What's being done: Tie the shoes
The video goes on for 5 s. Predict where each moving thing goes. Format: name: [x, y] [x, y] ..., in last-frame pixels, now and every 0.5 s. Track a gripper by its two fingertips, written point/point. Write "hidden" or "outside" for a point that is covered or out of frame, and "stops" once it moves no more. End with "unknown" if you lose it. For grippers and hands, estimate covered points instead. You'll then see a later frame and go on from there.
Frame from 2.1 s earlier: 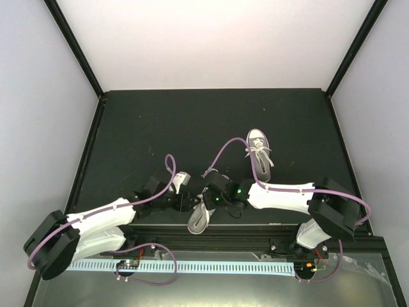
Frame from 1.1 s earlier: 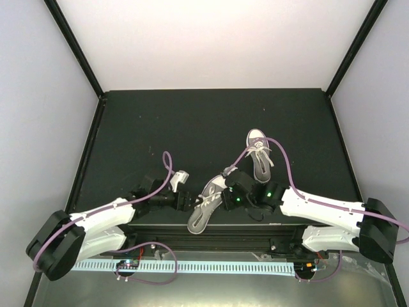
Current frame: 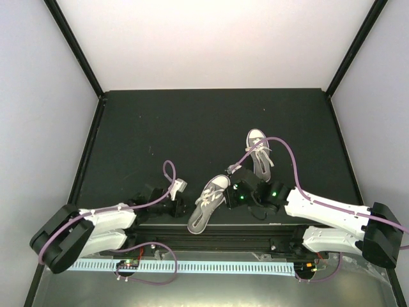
grey sneaker with white laces: [208, 203] [208, 203] [208, 203] [206, 203] [209, 203] [213, 202] [213, 193] [213, 187] [211, 189] stops
left gripper: [191, 206]/[190, 209] [198, 202]/[197, 205] [197, 201]/[196, 203] [190, 202]/[189, 205] [196, 203]/[195, 206] [204, 204]/[203, 208] [207, 200]/[206, 203] [206, 193]/[204, 196] [203, 191]/[201, 195] [205, 188]/[201, 194] [211, 178]/[206, 185]
right gripper: [225, 198]/[228, 207] [225, 198]/[228, 207] [225, 200]/[228, 208] [225, 203]/[228, 210] [225, 207]/[228, 214] [223, 205]/[226, 211] [223, 195]/[227, 201] [223, 192]/[227, 197] [223, 196]/[226, 201] stops

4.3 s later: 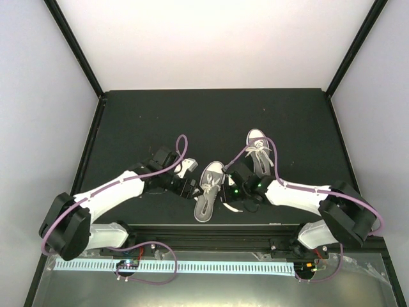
left gripper: [203, 191]/[199, 197] [209, 182]/[204, 188] [212, 179]/[206, 185] [212, 183]/[203, 188] [210, 183]/[201, 188] [209, 184]/[201, 192] [207, 193]/[201, 199] [207, 195]/[202, 201] [207, 194]/[202, 200] [207, 193]/[203, 199] [208, 197]/[204, 203]
right gripper: [222, 198]/[225, 203] [222, 198]/[225, 203] [222, 198]/[225, 203] [222, 198]/[225, 203] [219, 198]/[222, 204] [207, 203]/[210, 208] [205, 205]/[209, 210] stops

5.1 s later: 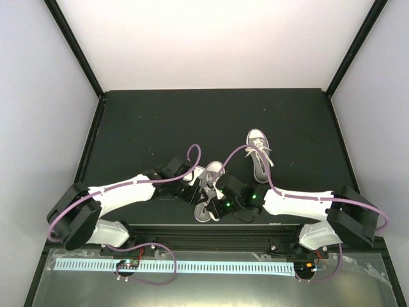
left gripper: [208, 198]/[204, 203] [207, 196]/[202, 202] [205, 193]/[200, 200] [202, 190]/[197, 197] [202, 189]/[197, 195] [203, 192]/[198, 197] [204, 197]/[200, 200] [204, 195]/[200, 199] [200, 191]/[197, 195] [198, 192]/[195, 196] [197, 192]/[194, 196]
right gripper: [206, 207]/[209, 211] [203, 205]/[206, 210] [200, 205]/[204, 211] [208, 212]/[212, 216] [213, 206]/[217, 211] [214, 196]/[218, 202] [207, 192]/[211, 196] [206, 194]/[210, 198] stops

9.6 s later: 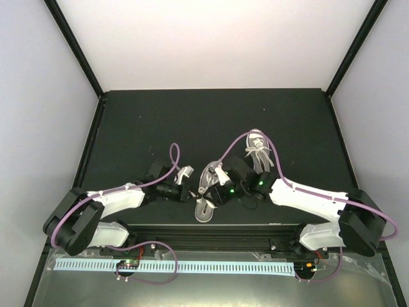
left gripper: [201, 195]/[197, 199] [200, 195]/[197, 199] [199, 194]/[196, 199] [199, 195]/[196, 199] [198, 196]/[196, 199] [198, 196]/[196, 199] [196, 196]/[194, 199] [194, 195]/[192, 199] [192, 194]/[191, 200] [193, 195]/[191, 200] [195, 196]/[194, 201]
right gripper: [203, 195]/[207, 200] [199, 197]/[203, 202] [196, 199]/[200, 204] [198, 201]/[202, 205] [202, 203]/[205, 207] [205, 202]/[208, 206] [210, 200]/[213, 205] [216, 198]/[218, 203] [219, 200]/[222, 204] [216, 195]/[219, 200] [203, 181]/[207, 188]

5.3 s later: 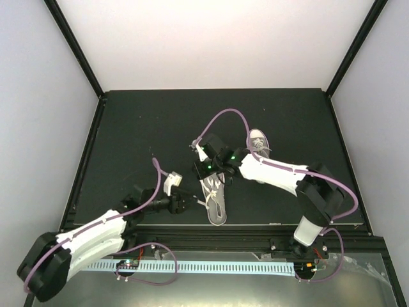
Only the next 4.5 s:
grey sneaker with white laces: [214, 194] [214, 194] [214, 194] [217, 192] [219, 190] [220, 187] [218, 182] [217, 178] stops
left gripper: [197, 198]/[196, 201] [203, 200]/[202, 203] [210, 203]/[208, 205] [210, 201]/[209, 204] [211, 200]/[210, 203] [210, 194]/[208, 197] [206, 185]/[205, 189] [203, 178]/[202, 182] stops
right gripper: [195, 171]/[199, 179] [216, 173]/[219, 181] [236, 175]/[239, 183] [236, 179]/[239, 187] [236, 184]/[238, 192] [236, 183]/[238, 191] [236, 178]/[238, 186] [237, 174]/[239, 182] [248, 178]/[249, 186] [258, 181]/[258, 190]

